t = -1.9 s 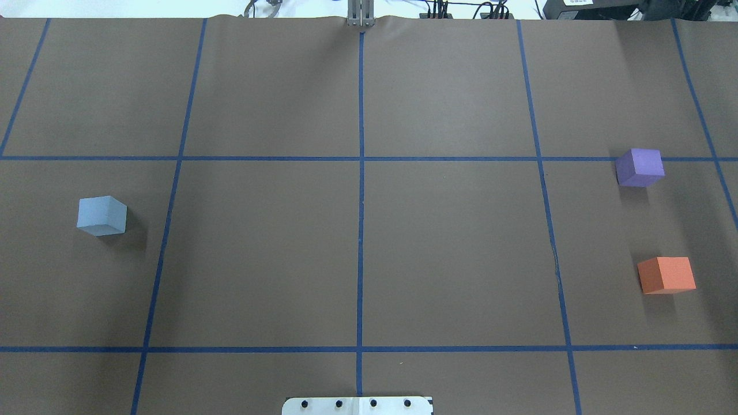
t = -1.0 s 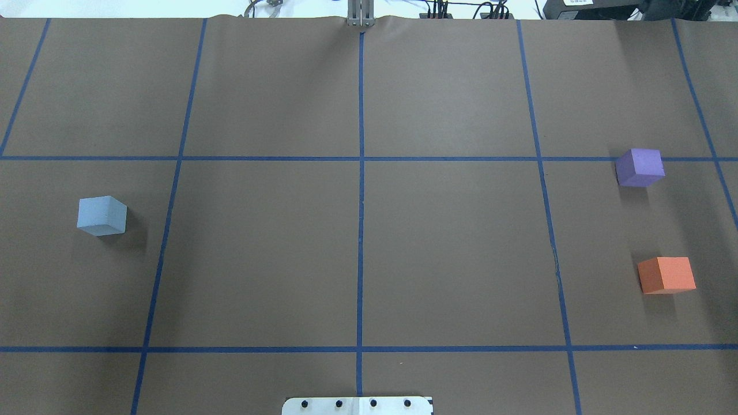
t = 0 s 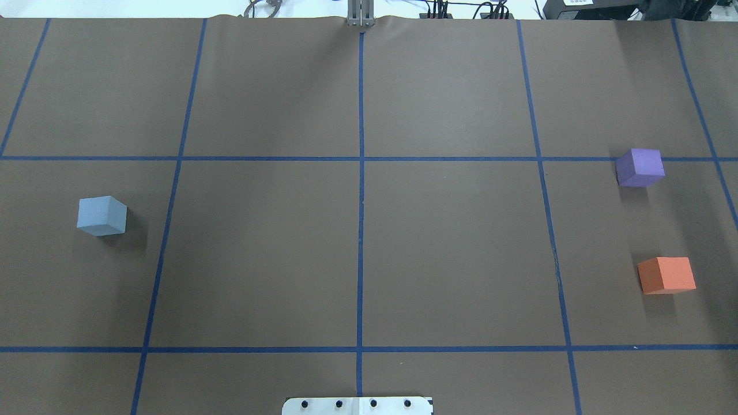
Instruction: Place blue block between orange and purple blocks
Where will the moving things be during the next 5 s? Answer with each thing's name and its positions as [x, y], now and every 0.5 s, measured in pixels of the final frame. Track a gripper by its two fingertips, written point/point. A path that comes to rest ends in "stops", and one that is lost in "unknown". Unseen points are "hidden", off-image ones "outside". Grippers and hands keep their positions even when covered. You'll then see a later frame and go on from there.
light blue block: [101, 216] [101, 216] [101, 216] [101, 216] [101, 216] [103, 216] [136, 202] [211, 205] [287, 209] [363, 212] [362, 213]
robot's left gripper: outside [26, 199]/[75, 193] [58, 214]/[106, 211] [72, 212]/[118, 211] [84, 218]/[128, 217] [90, 221]/[118, 220] [124, 207]/[153, 206] [269, 190]/[298, 186] [348, 201]/[375, 199] [351, 215]/[376, 215] [344, 214]/[381, 213]
robot's right gripper: outside outside outside outside outside outside outside outside outside [701, 100]/outside [653, 104]/[698, 112]

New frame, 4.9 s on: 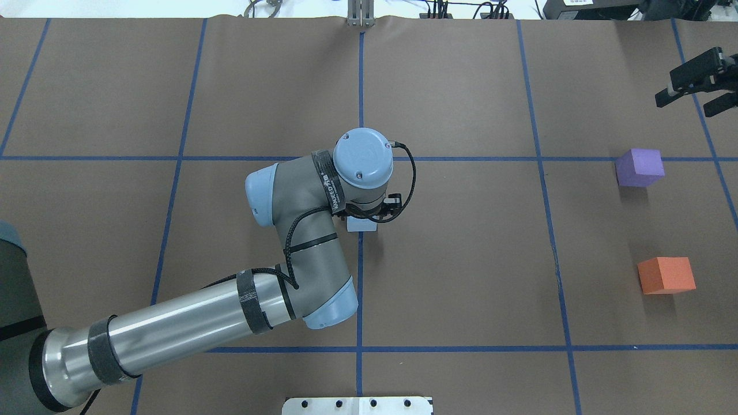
light blue block: [362, 213] [362, 213] [362, 213] [362, 213] [362, 213] [363, 210] [367, 201] [370, 191] [407, 186] [512, 179] [617, 173]
robot's left gripper: [345, 214]/[379, 214] [350, 204]/[395, 202] [271, 168]/[321, 164] [144, 140]/[194, 145] [41, 116]/[92, 129] outside/[50, 119] outside outside outside outside outside
robot's right gripper: [658, 102]/[703, 111] [613, 108]/[659, 115] [491, 131]/[542, 138] [374, 178]/[424, 180] [342, 203]/[387, 203] [342, 218]/[384, 216] [345, 219]/[371, 218] [343, 210]/[370, 209] [416, 153]/[445, 155] [564, 133]/[593, 130] [634, 167]/[662, 162]

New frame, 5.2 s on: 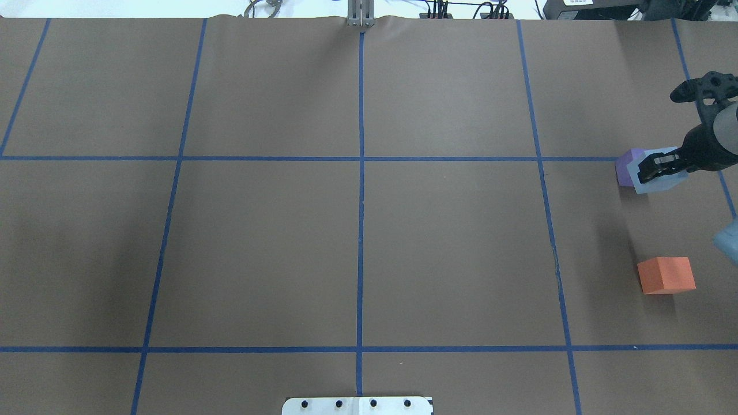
light blue block: [657, 171] [657, 187] [657, 203] [655, 214] [653, 220] stops
robot's right gripper: [641, 178]/[668, 173] [651, 194]/[677, 192] [644, 210]/[669, 208] [638, 222]/[662, 220] [638, 226]/[663, 224] [633, 224]/[672, 222] [641, 210]/[684, 207] [709, 169]/outside outside outside outside

